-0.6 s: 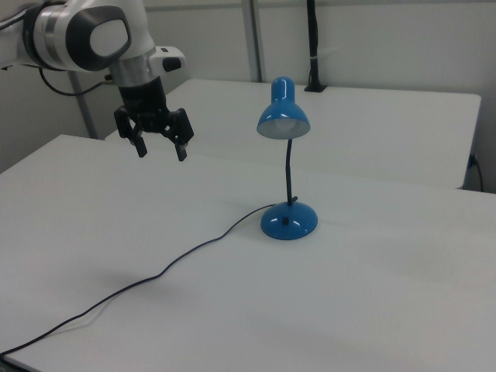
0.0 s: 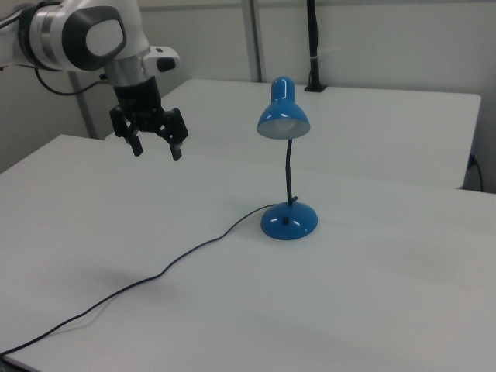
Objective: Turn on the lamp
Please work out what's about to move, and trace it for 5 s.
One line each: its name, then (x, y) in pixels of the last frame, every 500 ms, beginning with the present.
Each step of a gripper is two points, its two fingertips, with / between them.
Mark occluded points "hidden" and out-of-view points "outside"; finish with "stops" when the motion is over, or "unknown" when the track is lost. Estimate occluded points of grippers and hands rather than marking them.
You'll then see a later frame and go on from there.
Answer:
gripper: (177, 159)/(141, 155) (177, 159)/(142, 155) (187, 165)/(150, 165) (229, 192)/(206, 192) (260, 202)/(255, 201) (277, 213)/(276, 213) (279, 216)/(278, 216) (282, 220)/(281, 220) (283, 220)/(282, 220) (284, 220)/(283, 220) (290, 219)/(290, 219)

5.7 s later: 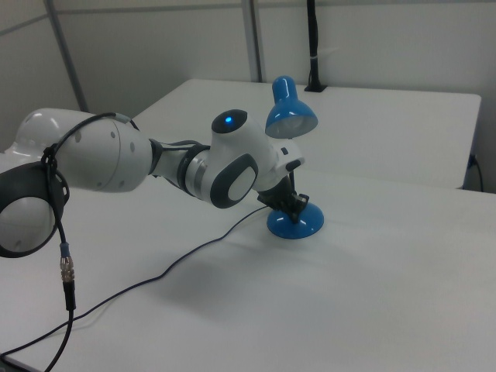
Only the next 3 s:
gripper: (296, 219)/(296, 219) (296, 219)/(296, 219) (296, 219)/(296, 219) (297, 218)/(296, 218) (291, 218)/(291, 218) (263, 221)/(262, 221) (217, 188)/(195, 184)

